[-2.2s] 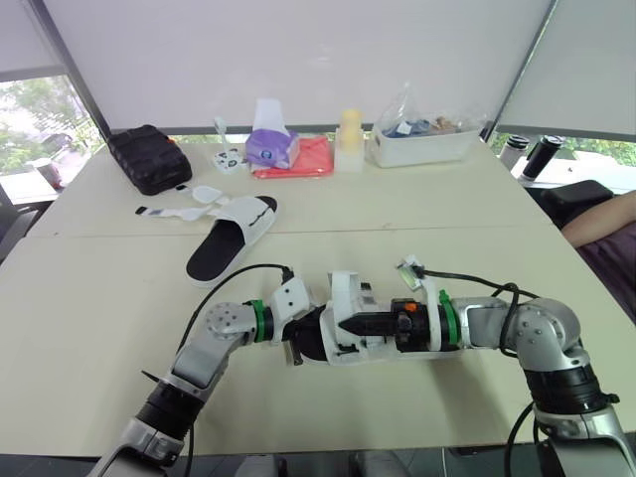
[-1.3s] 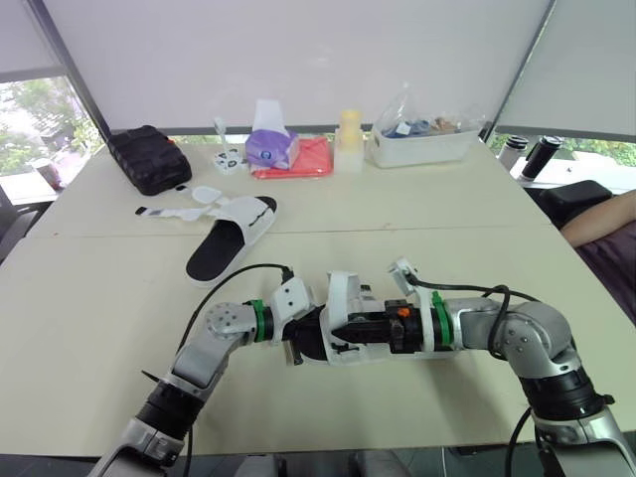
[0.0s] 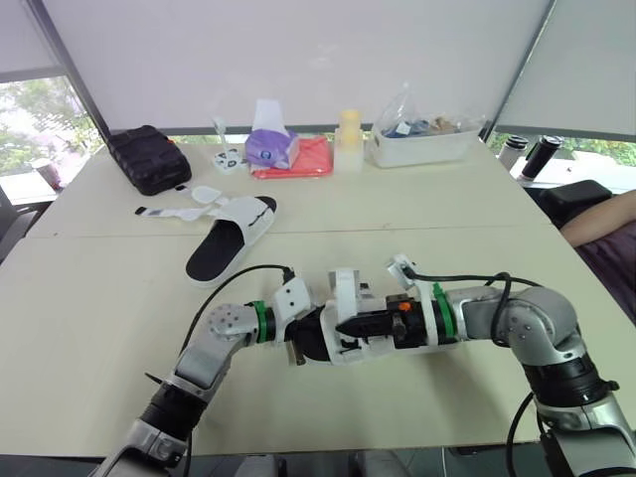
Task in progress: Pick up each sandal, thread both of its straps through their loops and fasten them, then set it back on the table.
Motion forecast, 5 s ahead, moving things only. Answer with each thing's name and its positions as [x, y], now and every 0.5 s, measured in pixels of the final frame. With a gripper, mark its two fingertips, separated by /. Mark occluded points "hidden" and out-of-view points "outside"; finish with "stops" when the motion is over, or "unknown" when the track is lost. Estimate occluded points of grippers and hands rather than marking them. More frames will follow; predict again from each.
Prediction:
right gripper: [335, 329]/[338, 326] [337, 338]/[340, 335] [343, 336]/[345, 333] [343, 355]/[342, 350] [341, 351]/[342, 346] [338, 341]/[342, 336] [335, 331]/[342, 326] [354, 326]/[362, 307] [364, 372]/[373, 343] [358, 393]/[367, 365] [354, 400]/[359, 391]

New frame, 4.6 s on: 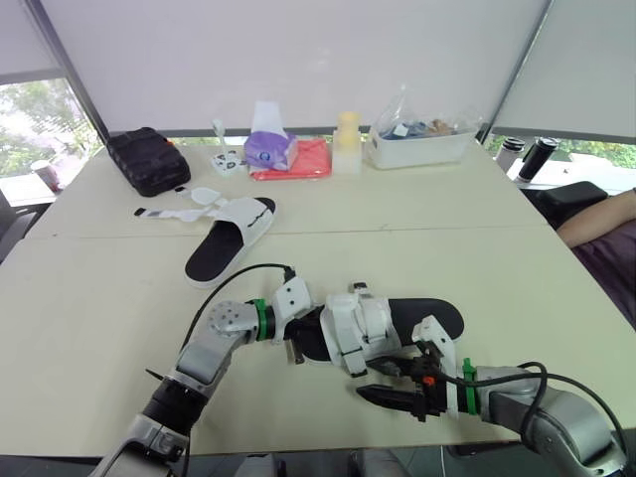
white and black sandal: [382, 329] [382, 329] [391, 339] [384, 331] [381, 327] stops
right gripper: [356, 390]/[366, 363] [354, 402]/[358, 397] [368, 447]/[371, 442] [350, 364]/[353, 365] [345, 303]/[350, 302] [357, 276]/[370, 261] [343, 286]/[355, 274] [328, 298]/[336, 293] [330, 291]/[334, 288] [332, 295]/[336, 291] [354, 287]/[364, 273]

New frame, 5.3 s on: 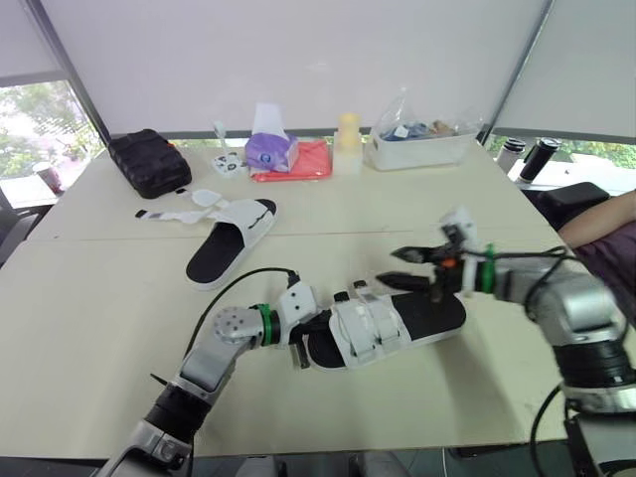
white and black sandal: [381, 328] [381, 328] [381, 328] [386, 303] [419, 278] [457, 253] [472, 251] [468, 251] [477, 255] stops
white and black sandal: [226, 236] [224, 235] [222, 234] [222, 234] [217, 234] [212, 234] [216, 234] [213, 236] [222, 233] [225, 232] [233, 234]
left gripper: [342, 319]/[342, 323] [311, 327]/[310, 330] [304, 329]/[302, 332] [304, 326]/[303, 329] [308, 320]/[306, 323] [312, 313]/[310, 317] [311, 309]/[309, 313] [266, 257]/[263, 261] [222, 214]/[227, 239] [222, 195]/[233, 219] [242, 204]/[246, 214]
right gripper: [376, 277]/[391, 253] [398, 319]/[404, 309] [373, 326]/[380, 326] [359, 302]/[367, 305] [396, 260]/[402, 267] [443, 216]/[447, 225] [466, 227]/[469, 238] [391, 276]/[420, 261] [340, 285]/[369, 253] [336, 276]/[366, 245] [352, 270]/[384, 240]

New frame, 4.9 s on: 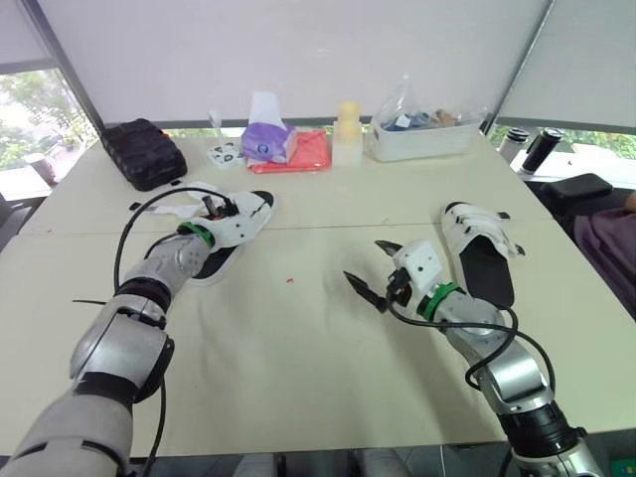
white and black sandal: [225, 232] [264, 245] [335, 281] [327, 287] [319, 293] [314, 297] stops
left gripper: [234, 201]/[238, 212] [275, 218]/[274, 225] [349, 264]/[343, 273] [330, 258]/[327, 279] [311, 252]/[311, 285] [294, 249]/[294, 284] [279, 252]/[278, 275] [264, 255]/[261, 266] [255, 253]/[252, 257] [256, 244]/[253, 248] [275, 240]/[272, 245]
right gripper: [344, 271]/[375, 241] [386, 265]/[419, 236] [417, 256]/[453, 228] [410, 261]/[444, 232] [403, 265]/[435, 237] [398, 265]/[429, 238] [398, 259]/[428, 234] [397, 253]/[428, 230] [395, 264]/[416, 248] [386, 298]/[389, 295] [371, 308]/[374, 304]

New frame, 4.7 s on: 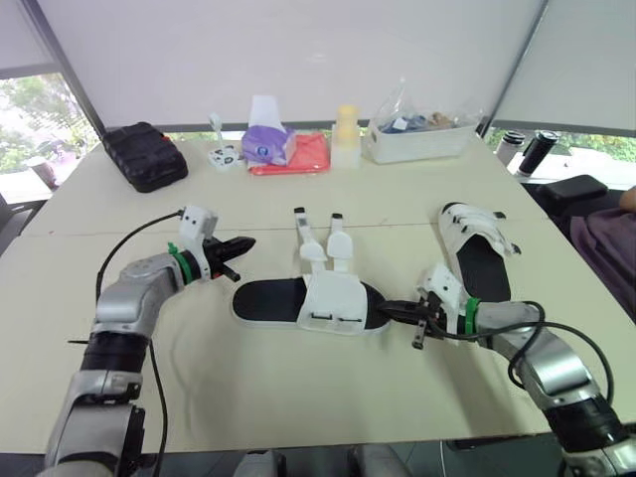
white and black sandal: [314, 297] [311, 297] [307, 297] [307, 297] [307, 297] [307, 297] [307, 297] [307, 297] [305, 294] [303, 289] [302, 300]
left gripper: [255, 240]/[253, 243] [288, 241]/[284, 245] [307, 233]/[291, 250] [314, 216]/[301, 232] [306, 209]/[302, 215] [304, 214]/[301, 218] [306, 238]/[295, 254] [325, 236]/[309, 258] [321, 240]/[316, 245] [323, 227]/[318, 234] [324, 250]/[319, 255]
right gripper: [376, 308]/[379, 305] [369, 308]/[371, 304] [362, 307]/[364, 303] [360, 311]/[362, 306] [356, 312]/[357, 307] [353, 310]/[354, 305] [352, 309]/[353, 304] [352, 309]/[353, 304] [350, 307]/[351, 302] [349, 305]/[351, 300] [349, 292]/[351, 288]

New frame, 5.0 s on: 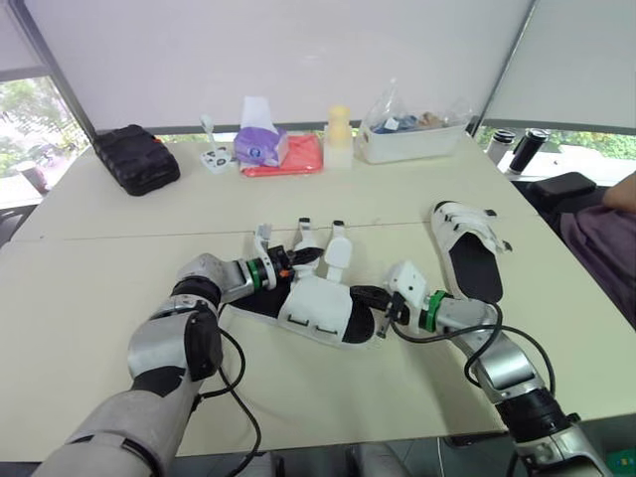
white and black sandal: [302, 300] [301, 306] [299, 304] [294, 303] [293, 304] [290, 305] [289, 306] stops
left gripper: [324, 250]/[319, 255] [322, 248]/[317, 253] [318, 247]/[314, 252] [313, 261]/[309, 265] [310, 253]/[306, 257] [305, 250]/[301, 255] [313, 244]/[300, 265] [318, 239]/[305, 257] [315, 237]/[310, 243] [305, 242]/[297, 252] [294, 248]/[284, 262]
right gripper: [349, 292]/[351, 288] [366, 309]/[368, 306] [334, 377]/[336, 374] [363, 336]/[366, 333] [354, 314]/[356, 310] [333, 323]/[333, 318] [332, 324]/[332, 319] [330, 324]/[330, 319] stops

